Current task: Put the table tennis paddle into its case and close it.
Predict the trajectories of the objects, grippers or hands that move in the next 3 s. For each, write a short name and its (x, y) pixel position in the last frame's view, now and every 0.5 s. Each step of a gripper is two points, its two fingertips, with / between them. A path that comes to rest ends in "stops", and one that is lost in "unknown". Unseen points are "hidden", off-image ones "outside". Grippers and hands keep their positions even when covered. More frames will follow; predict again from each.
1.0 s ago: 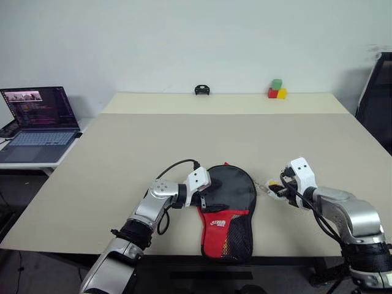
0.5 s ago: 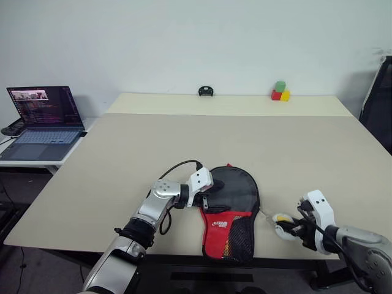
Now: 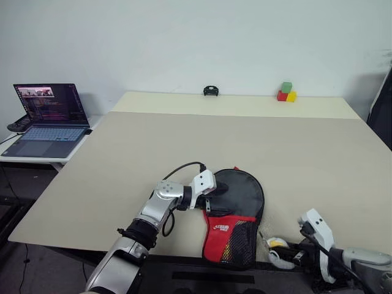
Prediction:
red and black paddle case: (233, 217) (235, 217) (237, 217) (240, 219) (242, 220) (240, 218) (238, 217)
white and yellow zipper charm: (280, 253) (274, 265) (268, 277) (251, 287) (254, 279) (246, 280) (244, 277)
left gripper: (233, 212)/(228, 187) (235, 212)/(230, 187) (238, 212)/(232, 187) (241, 213)/(236, 187) (243, 213)/(237, 187) (239, 205)/(228, 180) (228, 189)/(218, 164)
right gripper: (271, 249)/(273, 246) (265, 263)/(267, 261) (259, 278)/(262, 275) (251, 293)/(260, 277) (263, 226)/(275, 210) (270, 185)/(281, 172) (271, 175)/(282, 162)

